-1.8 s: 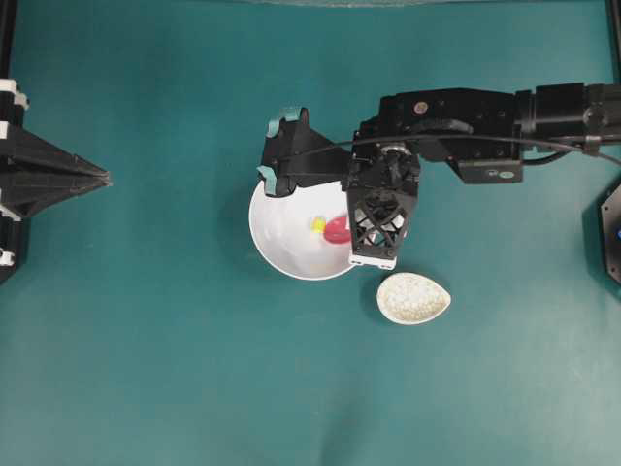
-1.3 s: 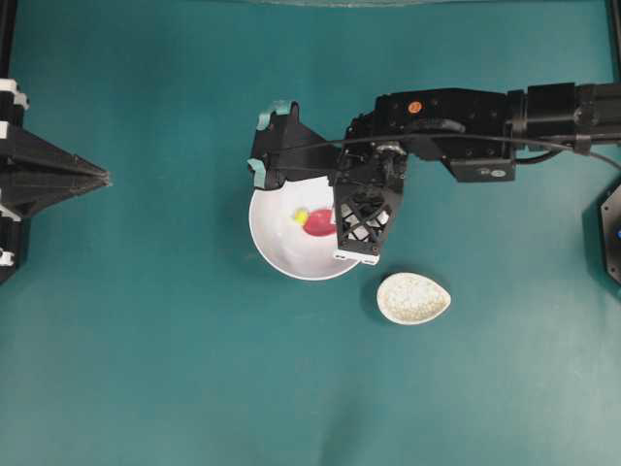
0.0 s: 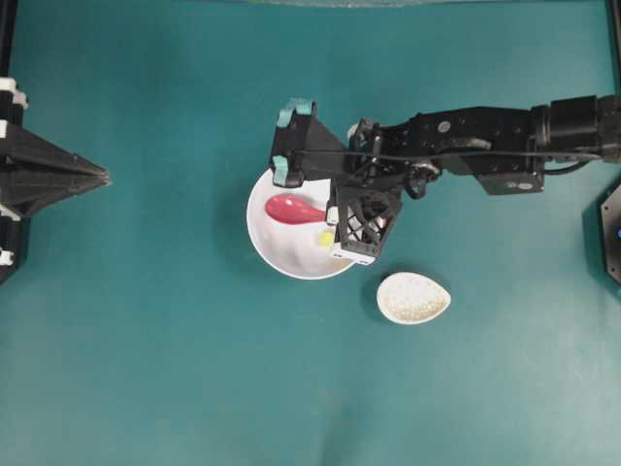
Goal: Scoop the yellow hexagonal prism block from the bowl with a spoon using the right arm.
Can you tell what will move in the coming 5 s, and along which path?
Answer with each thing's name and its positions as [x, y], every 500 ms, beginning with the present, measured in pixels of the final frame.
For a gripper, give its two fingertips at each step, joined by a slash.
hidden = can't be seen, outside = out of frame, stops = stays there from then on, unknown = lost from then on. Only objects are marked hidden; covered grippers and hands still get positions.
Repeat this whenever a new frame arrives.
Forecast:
red spoon: [310, 212] [309, 205] [324, 208] [333, 220] [315, 238] stops
yellow hexagonal block: [327, 238] [312, 226] [310, 224] [305, 223] [287, 218] [294, 234] [299, 233] [299, 233] [299, 233] [299, 233] hidden
robot's right gripper: [331, 228]/[336, 197] [328, 221]/[333, 188] [337, 215]/[342, 180] [346, 212]/[350, 184] [347, 210]/[351, 182] [343, 212]/[350, 186] [336, 216]/[355, 200] [331, 221]/[354, 209] [300, 230]/[348, 206] [303, 247]/[357, 234] [292, 254]/[344, 241]

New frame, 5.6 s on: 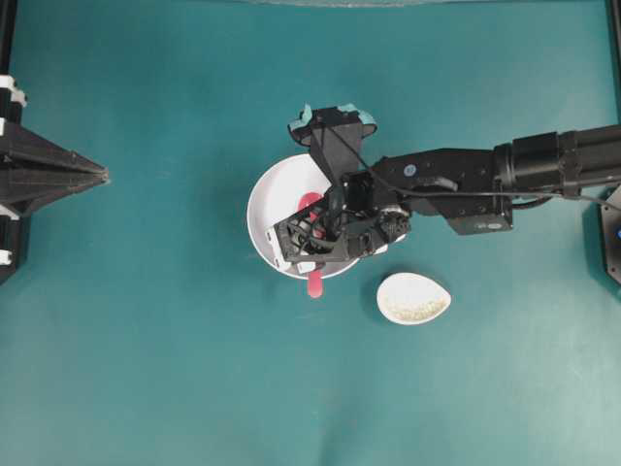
red spoon: [312, 240] [313, 232] [315, 220] [329, 219] [329, 239] [326, 235] [325, 231] [325, 231] [326, 231] [324, 234] [319, 238]
yellow hexagonal block: hidden hidden [305, 232] hidden [345, 249] [323, 213] [322, 208] [324, 210] hidden hidden [321, 213]
robot's right gripper: [291, 259]/[341, 248] [299, 259]/[335, 251] [310, 239]/[340, 228] [321, 225]/[347, 203] [375, 258]/[388, 224] [371, 256]/[384, 221] [343, 261]/[357, 229] [329, 259]/[354, 207] [329, 267]/[357, 218] [329, 271]/[355, 226] [335, 264]/[351, 237]

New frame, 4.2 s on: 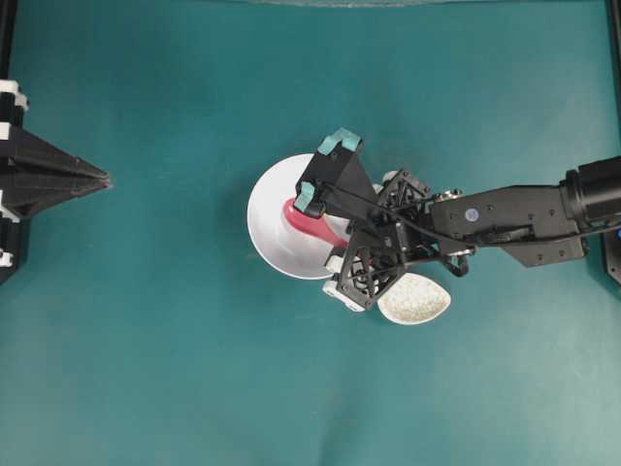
red spoon: [327, 231] [322, 236] [318, 239] [328, 217] [373, 253] [440, 286] [455, 295] [454, 298] [447, 298] [441, 298] [439, 298]
robot's right gripper: [329, 270]/[356, 221] [330, 269]/[354, 229] [335, 263]/[351, 236] [342, 245]/[358, 215] [403, 274]/[414, 240] [484, 309]/[488, 273] [495, 318]/[495, 284] [490, 316]/[490, 282] [492, 325]/[492, 268] [478, 329]/[472, 272] [461, 336]/[445, 279]

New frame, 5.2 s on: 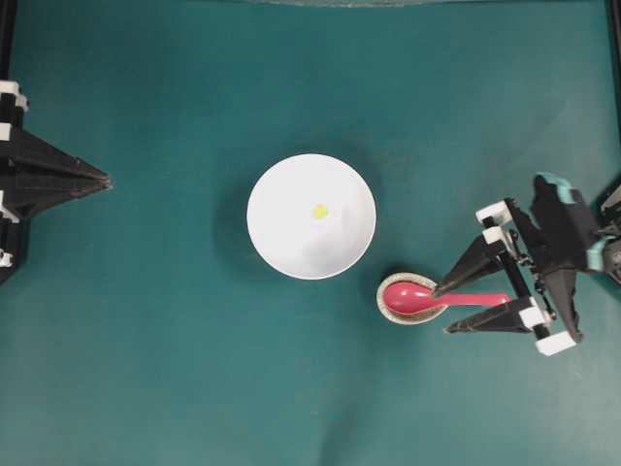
red spoon: [439, 298] [439, 298] [439, 298] [439, 298] [439, 298] [439, 298] [439, 298] [439, 298] [439, 298] [438, 297] [434, 281]
robot's right gripper: [462, 340]/[438, 282] [491, 317]/[463, 254] [484, 307]/[466, 249] [465, 330]/[458, 274] [467, 322]/[464, 267] [467, 322]/[465, 269] [466, 322]/[464, 269] [466, 320]/[464, 273] [466, 320]/[464, 273] [465, 313]/[464, 279] [462, 301]/[461, 266]

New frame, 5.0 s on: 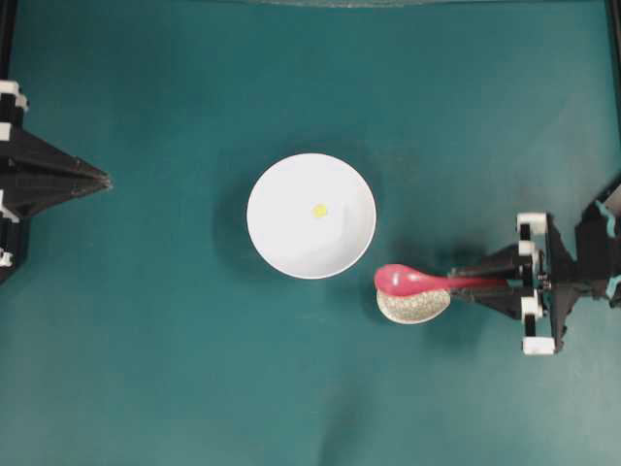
red spoon: [434, 281] [413, 244] [387, 223] [371, 214] [365, 214] [361, 215] [361, 208] [356, 212] [349, 210] [326, 210] [316, 212]
yellow hexagonal block: [320, 211] [320, 211] [320, 211] [320, 211] [320, 211] [320, 211] [320, 211] [320, 211] [311, 211] [285, 215] [276, 211]
robot's right gripper: [462, 300]/[461, 265] [439, 263]/[443, 229] [411, 242]/[415, 207] [399, 227]/[404, 194] [385, 232]/[390, 202] [385, 226]/[391, 196] [382, 216]/[389, 185] [380, 221]/[386, 191] [370, 219]/[377, 189] [344, 220]/[351, 190] [320, 221]/[327, 190]

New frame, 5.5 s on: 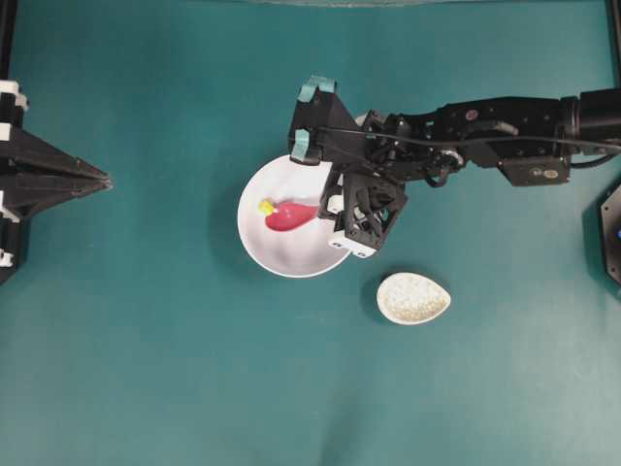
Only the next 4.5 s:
red spoon: [306, 214] [304, 211] [303, 208] [308, 206] [318, 206] [328, 207] [334, 210] [334, 205] [340, 199] [340, 195]
yellow hexagonal block: [266, 207] [263, 202] [262, 198] [268, 197] [284, 201] [299, 204] [305, 209] [302, 204] [307, 199] [306, 195]
robot's right gripper: [321, 221]/[328, 190] [321, 219]/[329, 189] [320, 218]/[327, 188] [324, 212]/[332, 182] [331, 212]/[339, 182] [350, 216]/[358, 185] [359, 226]/[367, 196] [361, 221]/[367, 188] [370, 215]/[376, 181] [370, 211]/[375, 176]

